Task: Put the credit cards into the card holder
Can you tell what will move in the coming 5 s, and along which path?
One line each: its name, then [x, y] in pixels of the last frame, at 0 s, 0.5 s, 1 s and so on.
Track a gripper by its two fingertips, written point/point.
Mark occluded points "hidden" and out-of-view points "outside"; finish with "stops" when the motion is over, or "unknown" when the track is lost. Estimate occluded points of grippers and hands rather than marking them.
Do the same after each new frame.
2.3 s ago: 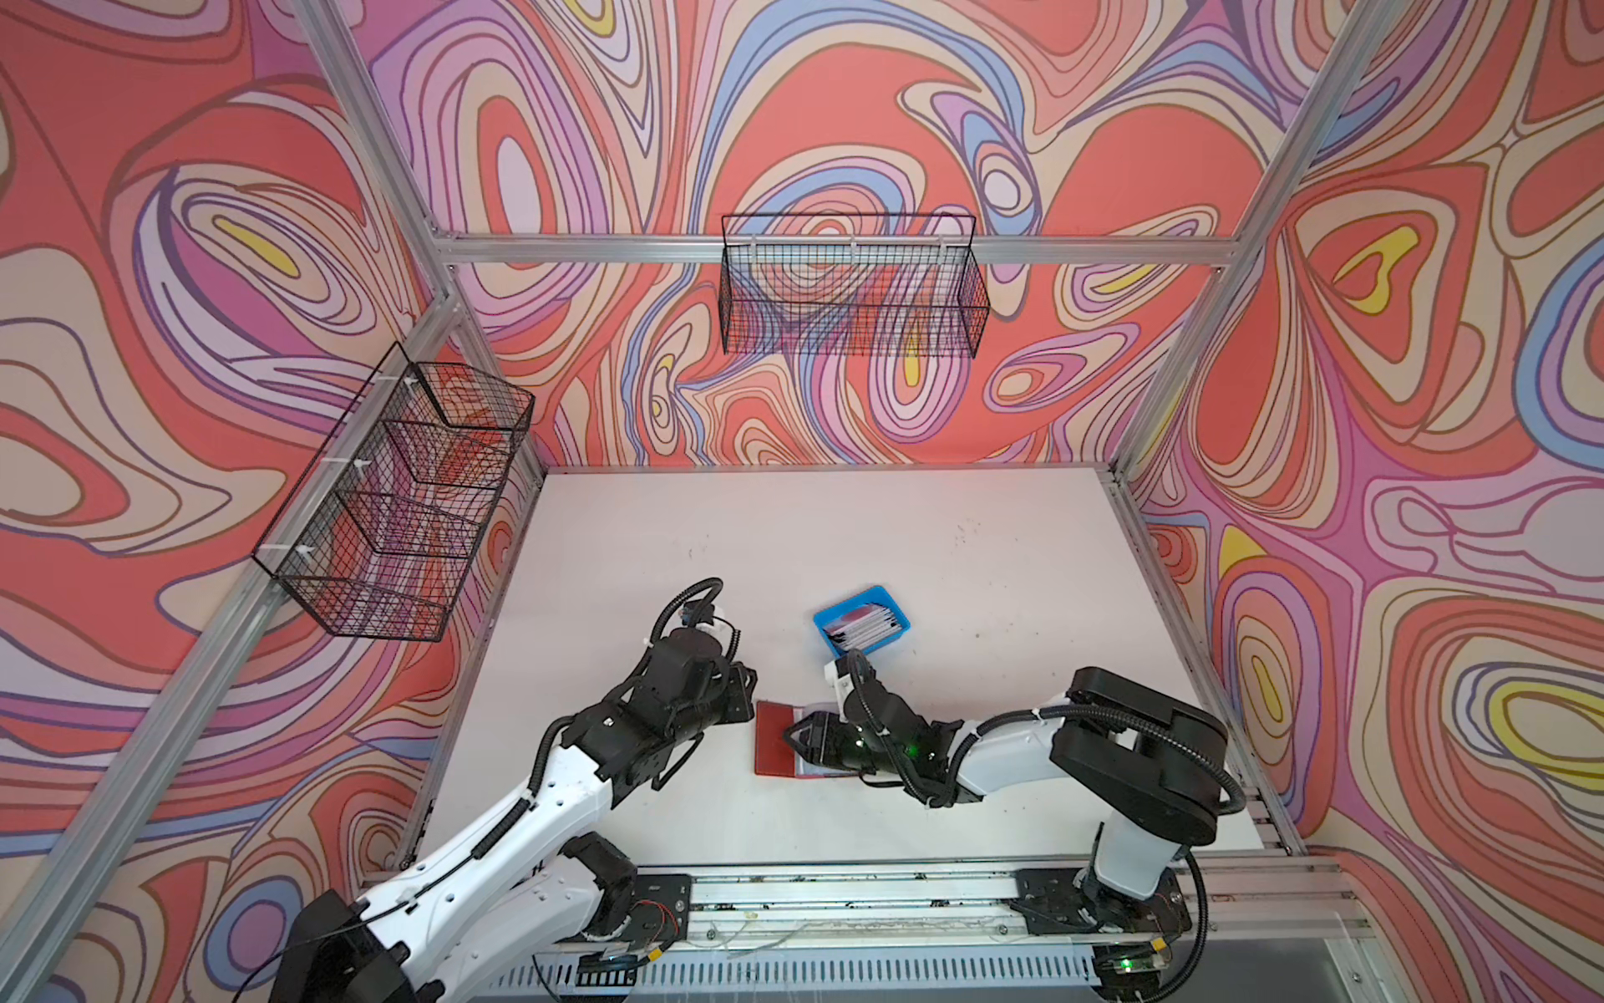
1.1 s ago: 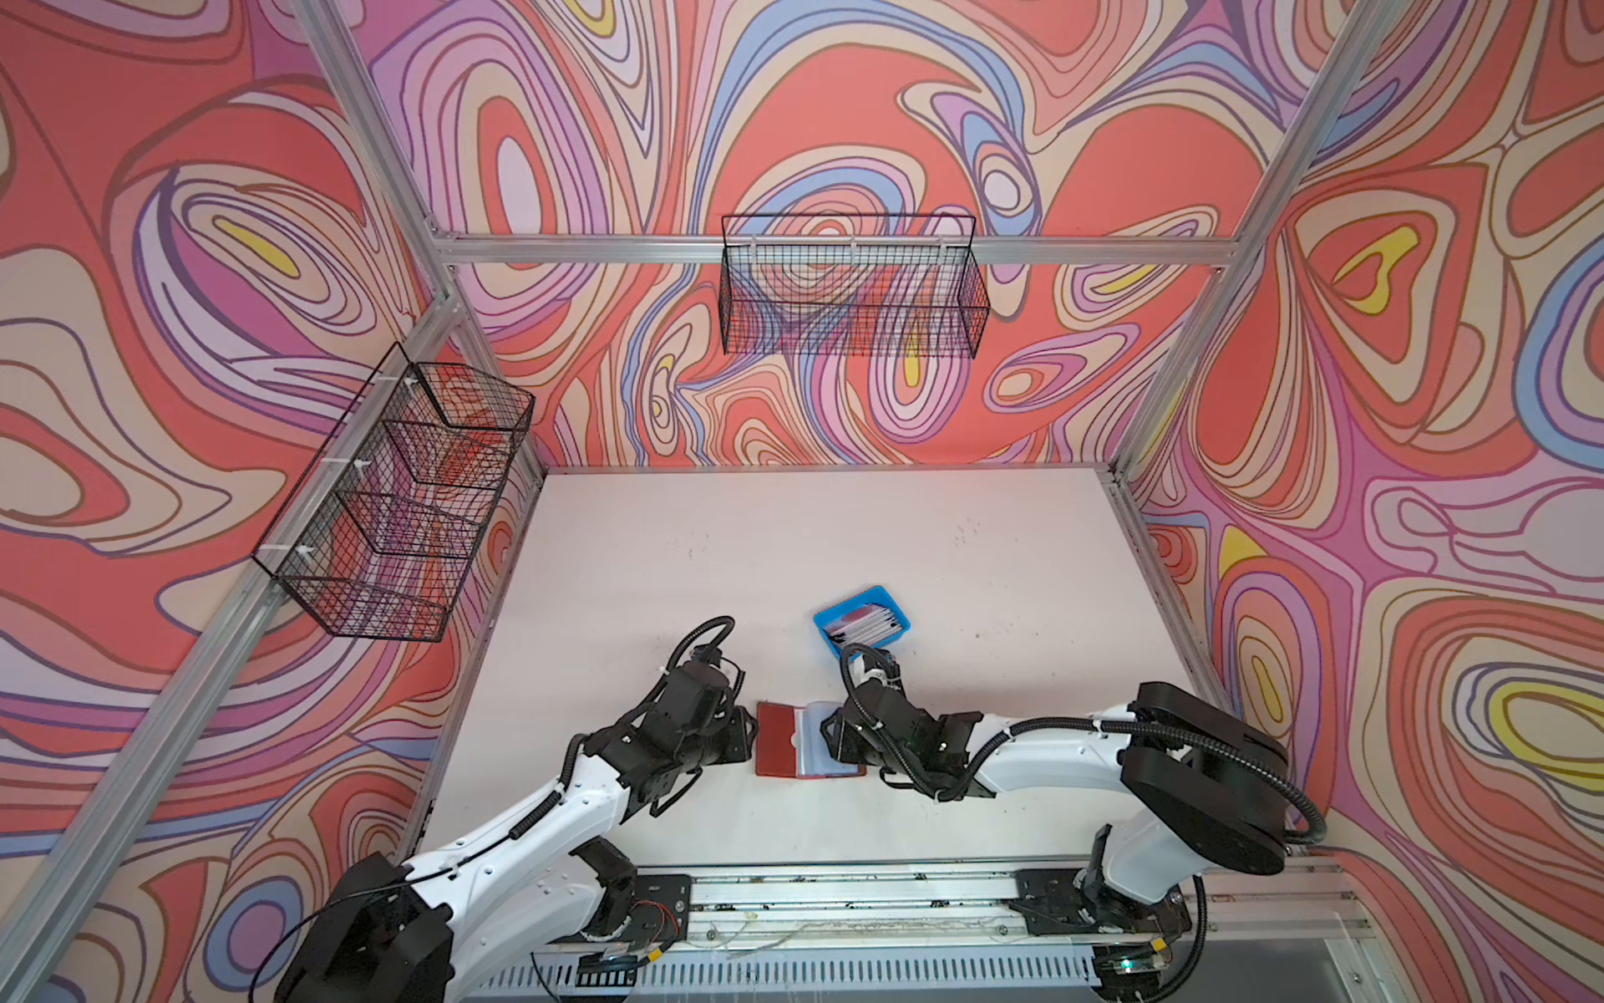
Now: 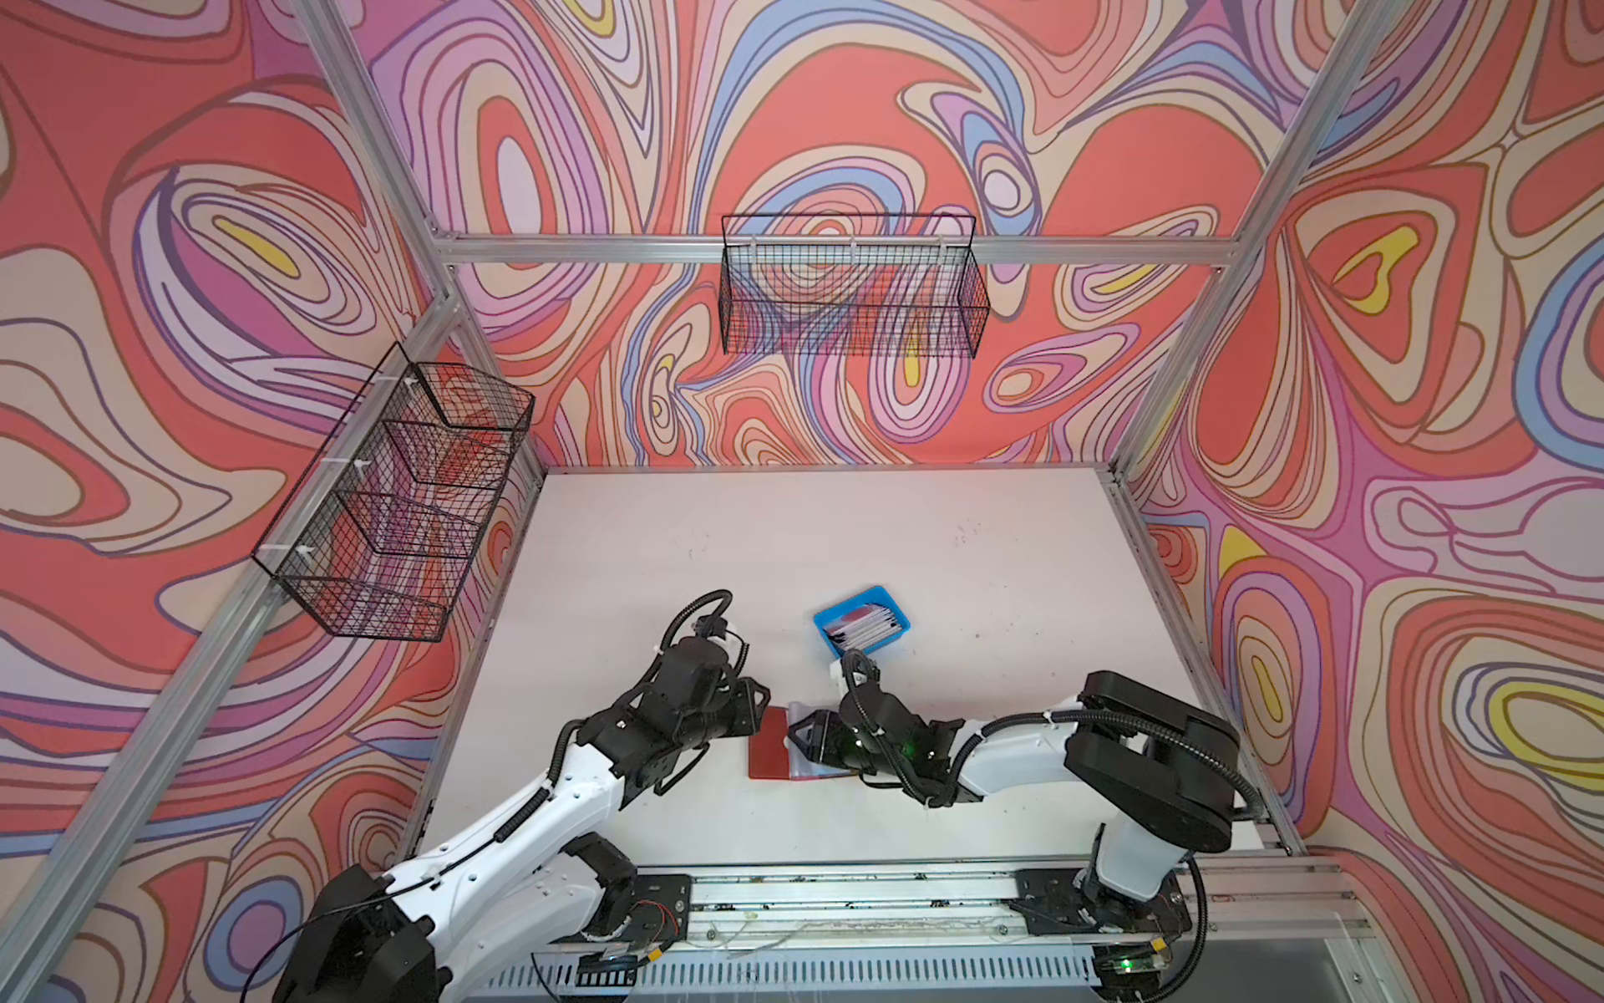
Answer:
robot's left gripper: [755, 696]/[769, 694] [795, 701]/[804, 699] [790, 715]/[797, 714] [785, 718]/[792, 717] [773, 713]/[782, 711] [716, 709]/[738, 705] [719, 733]/[739, 730] [697, 671]/[726, 663] [703, 660]/[740, 656] [717, 656]/[756, 654] [804, 560]/[838, 557]
robot's right gripper: [789, 732]/[806, 736] [783, 734]/[798, 738] [783, 737]/[799, 741] [796, 739]/[812, 743] [768, 748]/[783, 752] [733, 747]/[750, 749] [749, 743]/[768, 743] [856, 516]/[902, 522] [879, 573]/[922, 576] [905, 599]/[939, 612] [902, 616]/[932, 631]

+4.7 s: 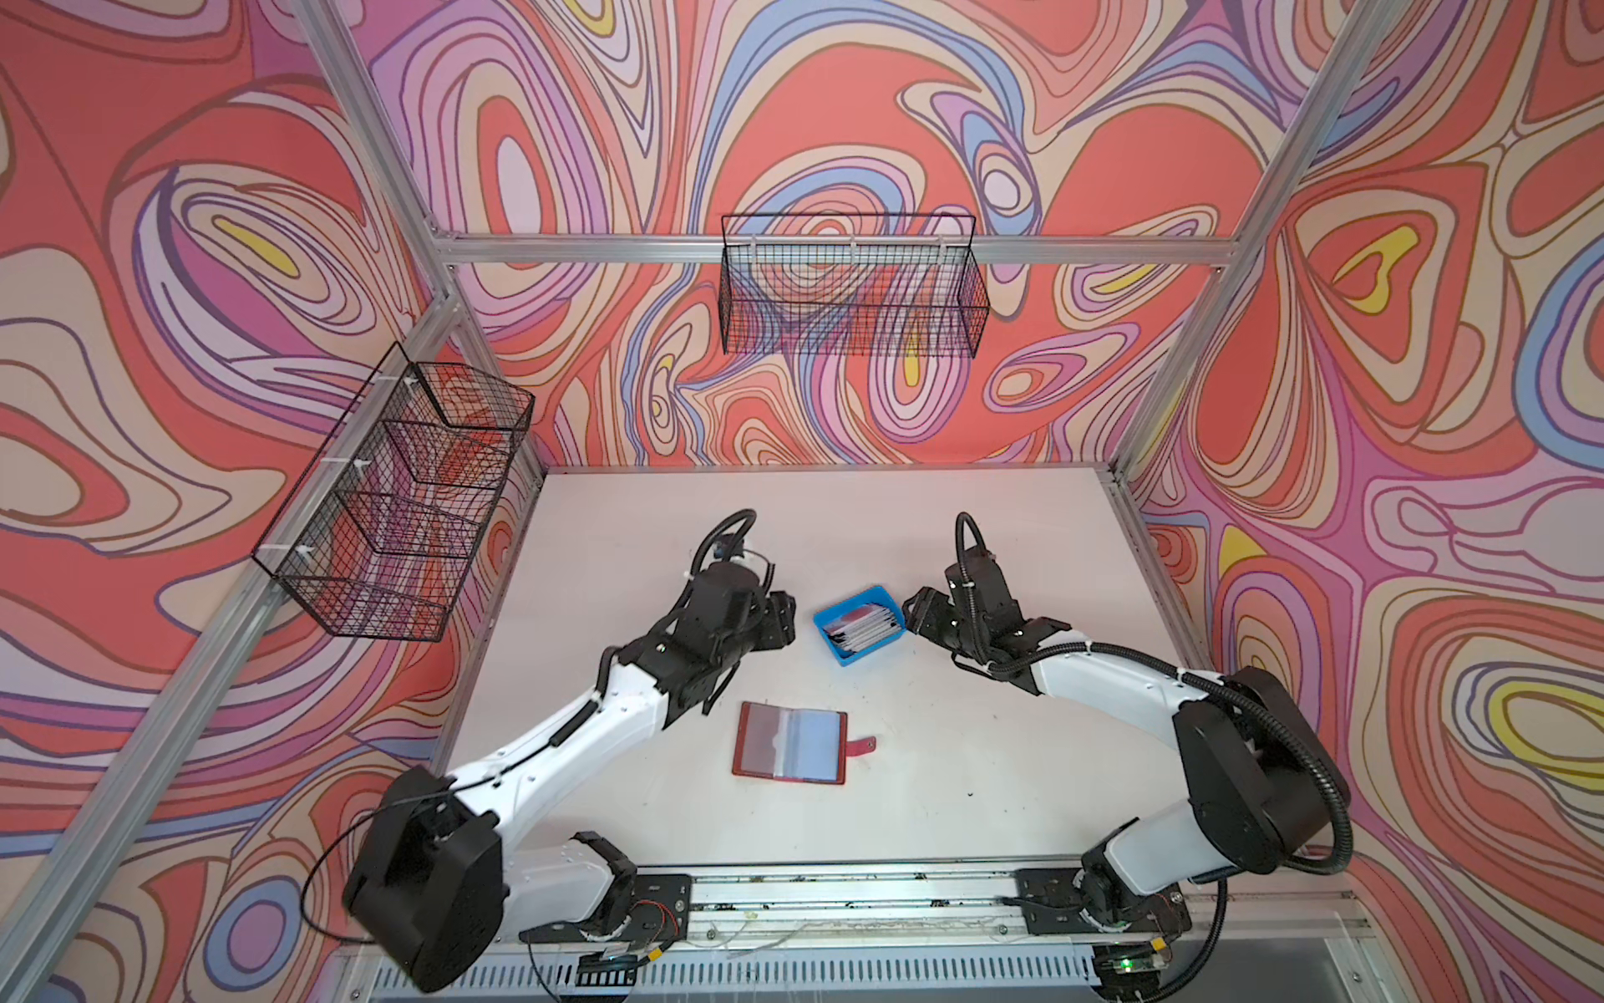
robot's left gripper: [756, 607]/[794, 603] [817, 584]/[849, 582] [833, 598]/[864, 594] [837, 631]/[864, 624] [849, 653]/[874, 644] [830, 629]/[857, 625] [732, 614]/[769, 607] [702, 640]/[739, 633] stops
robot's right gripper: [904, 606]/[935, 620] [892, 614]/[923, 629] [880, 624]/[911, 639] [873, 620]/[904, 635] [866, 606]/[896, 618] [868, 594]/[901, 603] [862, 601]/[905, 601] [855, 619]/[903, 613] [851, 623]/[897, 614] stops

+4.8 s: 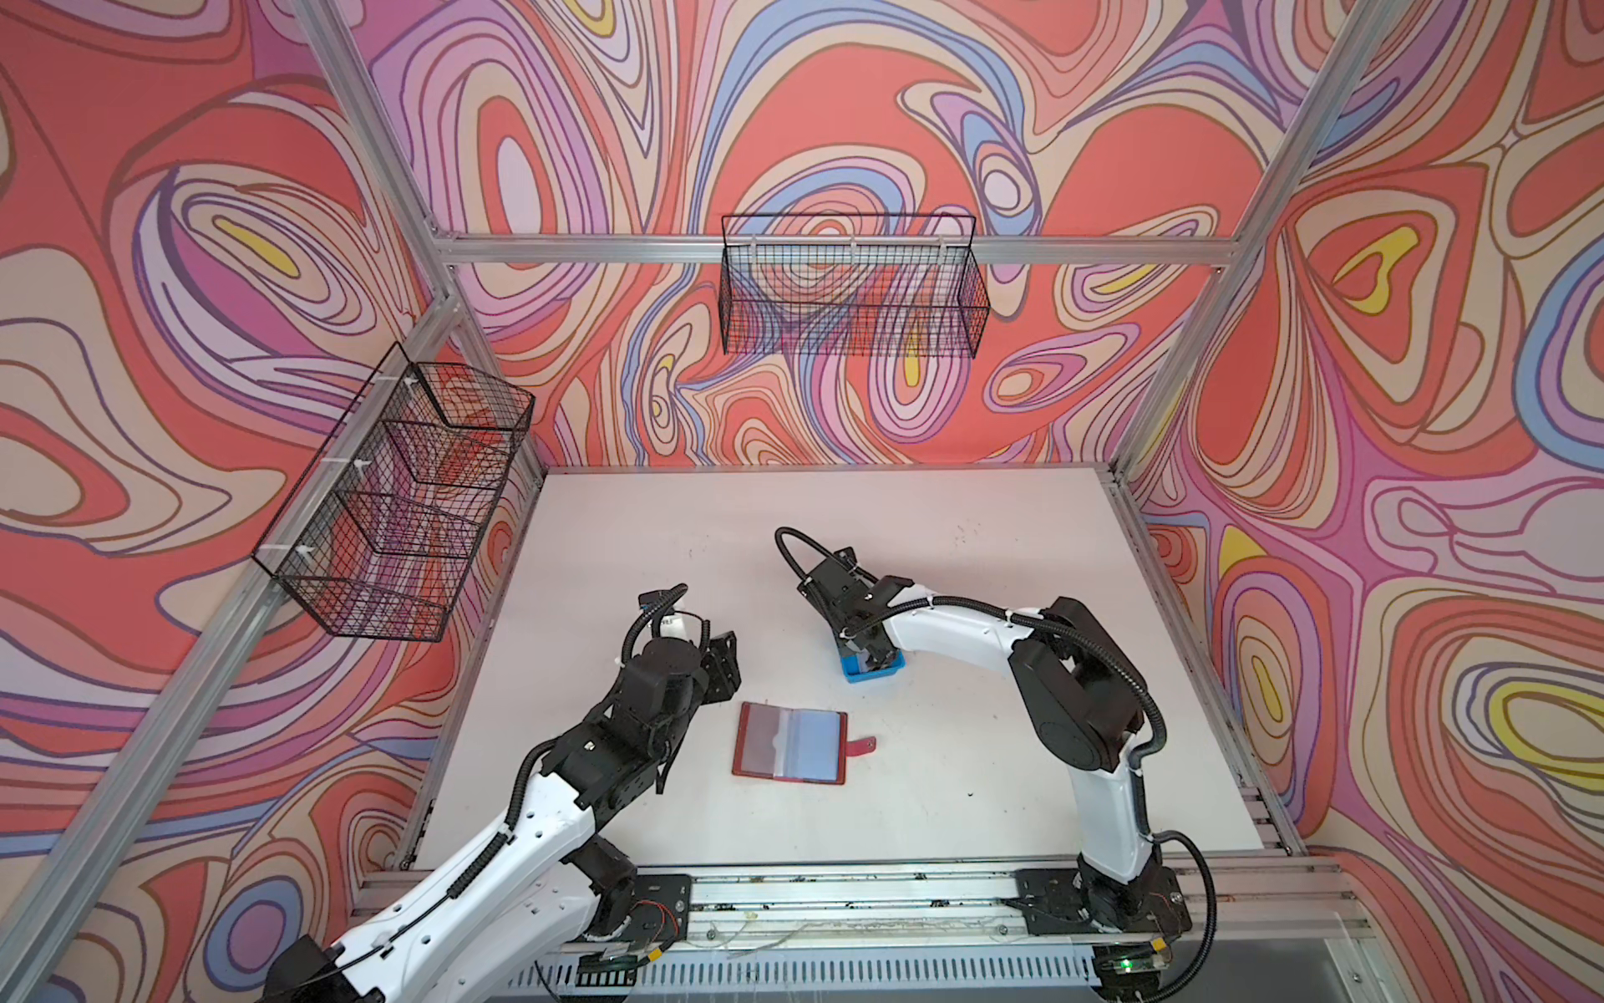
blue tray of cards: [867, 642] [866, 643] [865, 644] [862, 645] [863, 645] [879, 639] [891, 635] [887, 637] [890, 636] [905, 634] [910, 632]
robot's right gripper: [854, 627]/[887, 616] [851, 630]/[886, 618] [850, 631]/[882, 620] [842, 633]/[875, 622] [835, 633]/[865, 627] [847, 633]/[873, 636] [864, 623]/[892, 629] [860, 619]/[891, 626] [869, 618]/[901, 624] [885, 613]/[923, 619] [891, 610]/[928, 615]

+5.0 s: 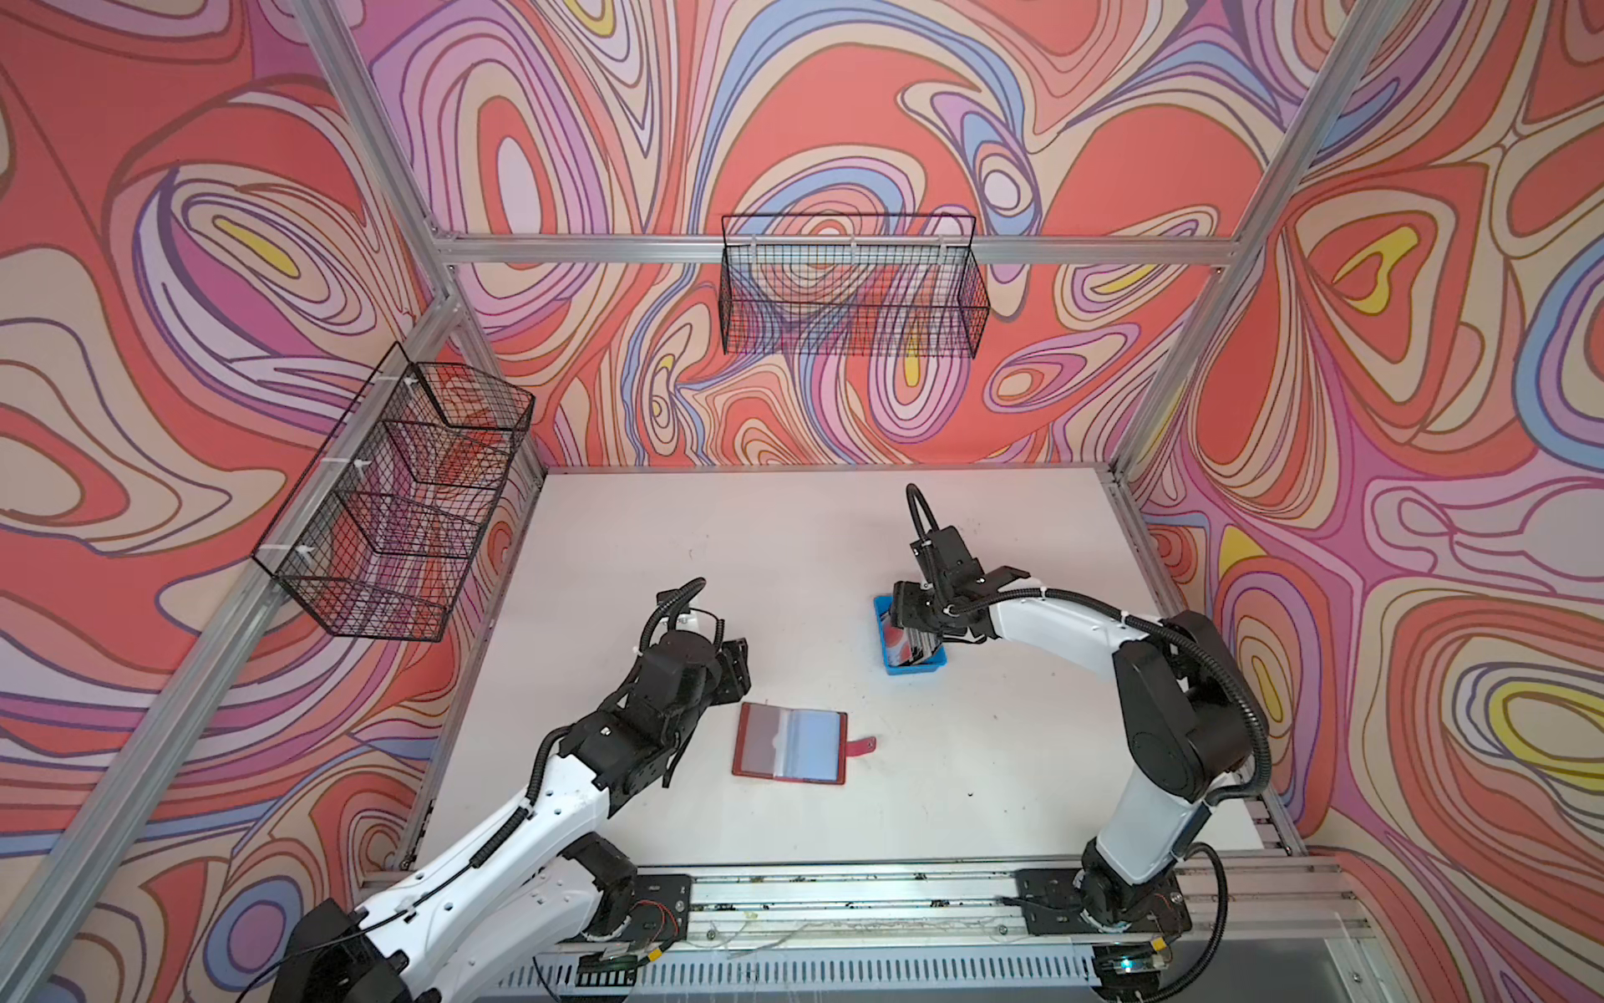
black credit card: hidden hidden hidden hidden hidden [932, 627] [937, 627] [950, 625] [935, 653] [858, 711] [823, 727]
robot's left gripper: [707, 649]/[745, 642] [707, 649]/[745, 642] [707, 649]/[746, 643] [707, 648]/[745, 642] [707, 648]/[745, 642] [707, 648]/[745, 642] [707, 648]/[745, 642] [707, 649]/[745, 641] [695, 697]/[735, 684] [696, 729]/[736, 709] [711, 733]/[751, 711]
robot's right gripper: [891, 610]/[928, 615] [896, 607]/[932, 612] [899, 610]/[935, 615] [914, 611]/[946, 616] [927, 616]/[937, 618] [937, 615]/[937, 615] [945, 613]/[945, 613] [968, 595]/[968, 595] [935, 654]/[935, 654] [865, 699]/[865, 699] [833, 720]/[833, 720]

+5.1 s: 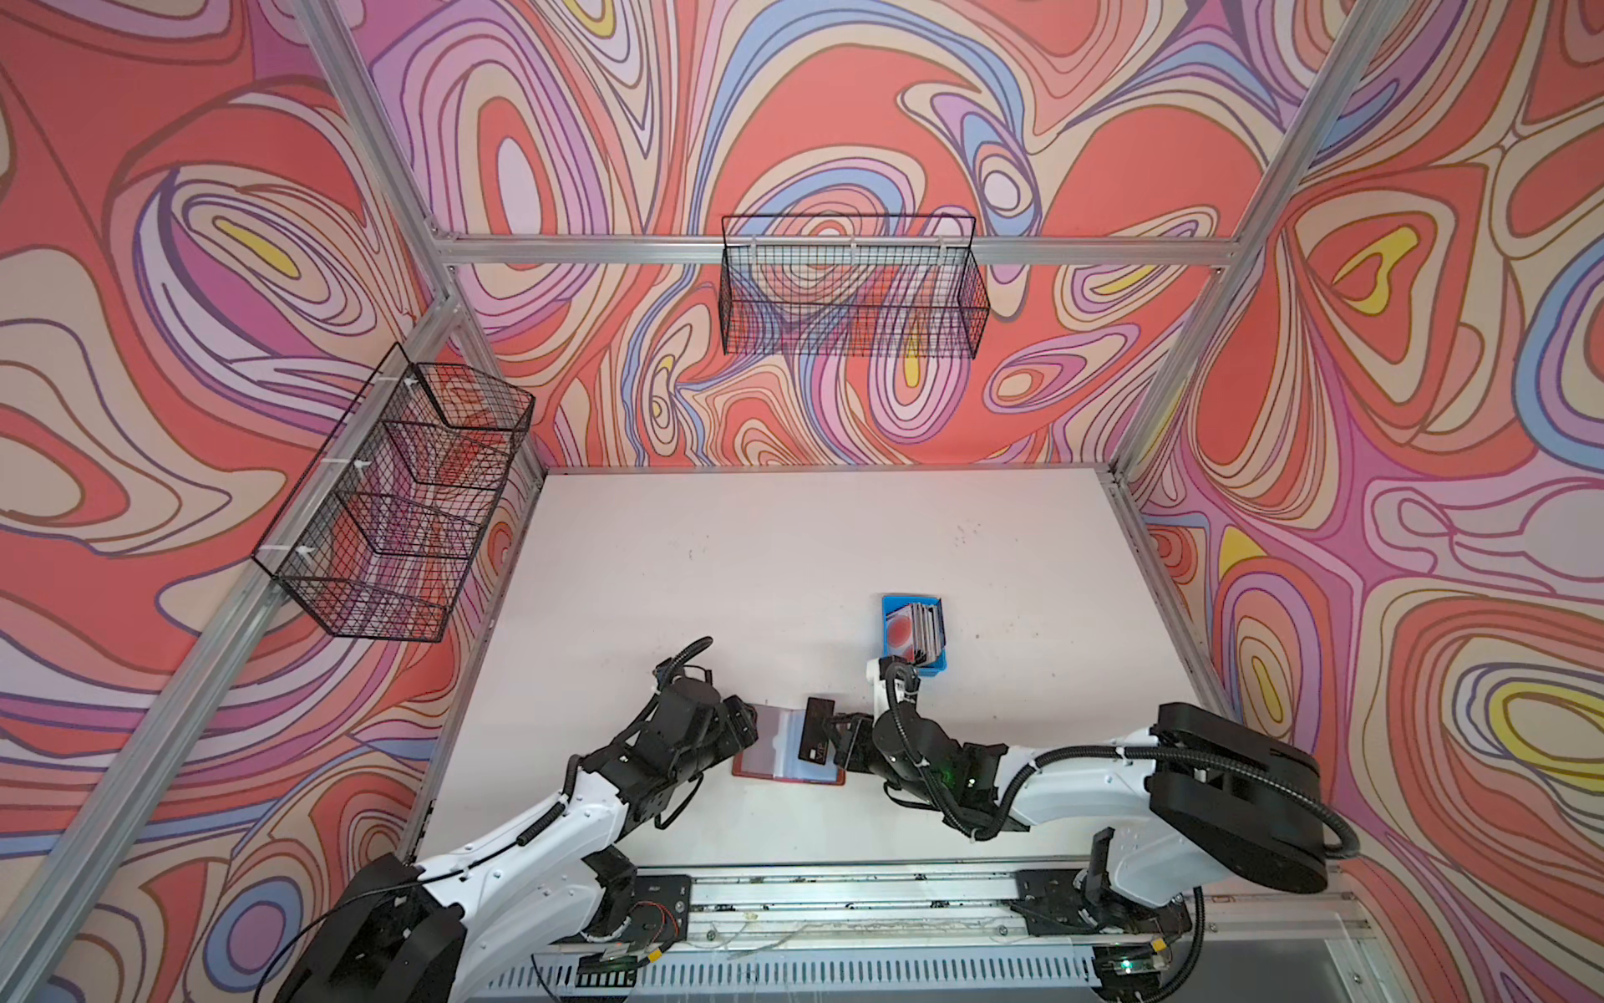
black credit card: [817, 730] [808, 733] [804, 737] [807, 742] [802, 741] [785, 737] stops
robot's left gripper: [714, 734]/[754, 711] [725, 733]/[762, 711] [753, 736]/[761, 731] [757, 737]/[762, 734] [757, 744]/[766, 738] [755, 747]/[764, 742] [758, 747]/[765, 742] [760, 745]/[764, 743] [770, 739]/[770, 739] [766, 728]/[775, 724] [739, 696]/[772, 688]
robot's right gripper: [825, 721]/[825, 721] [810, 725]/[810, 725] [811, 730]/[811, 730] [817, 735]/[817, 735] [812, 734]/[812, 734] [796, 722]/[800, 724] [822, 713]/[842, 717] [799, 721]/[816, 723] [792, 725]/[806, 726] [805, 708]/[823, 710] [864, 731]/[887, 735]

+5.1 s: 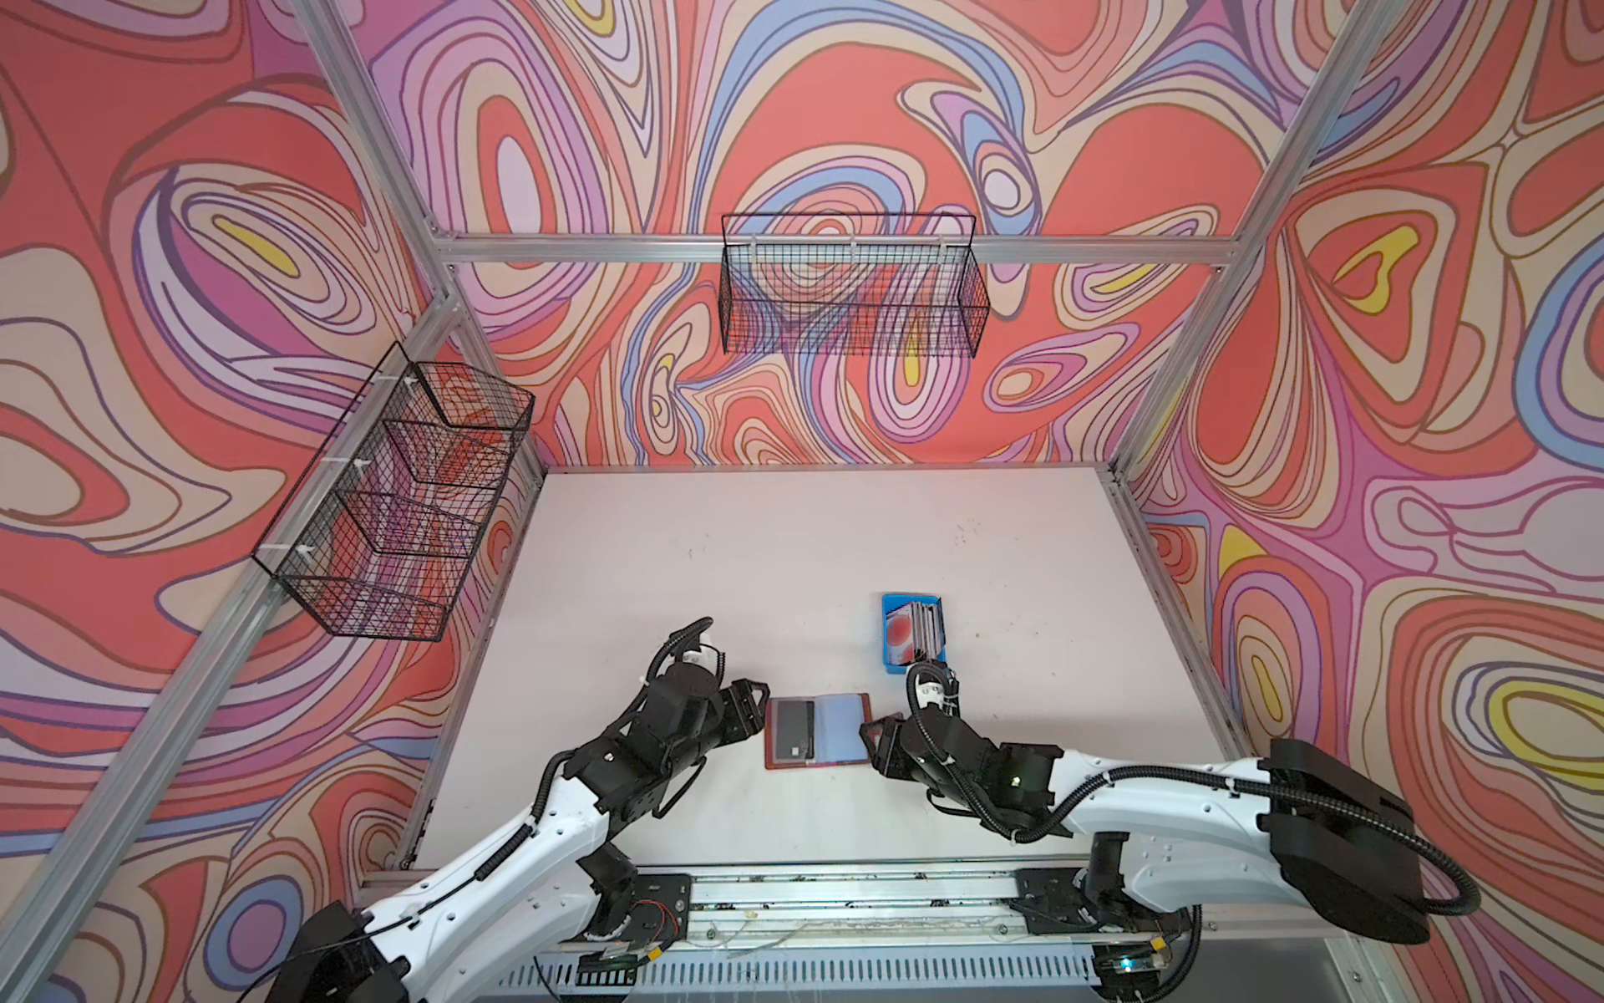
robot's left gripper: [733, 699]/[767, 689] [723, 726]/[754, 708] [737, 737]/[766, 719] [741, 737]/[770, 719] [746, 737]/[775, 719] [747, 737]/[776, 719] [748, 737]/[777, 719] [749, 737]/[778, 720] [753, 737]/[782, 719] [754, 737]/[782, 719] [735, 726]/[764, 708]
robot's right gripper: [861, 730]/[884, 734] [837, 730]/[859, 733] [842, 736]/[863, 739] [839, 736]/[860, 739] [833, 736]/[854, 738] [837, 732]/[859, 735] [839, 732]/[861, 736] [840, 732]/[862, 736] [831, 731]/[853, 734] [806, 725]/[835, 727] [778, 731]/[807, 731]

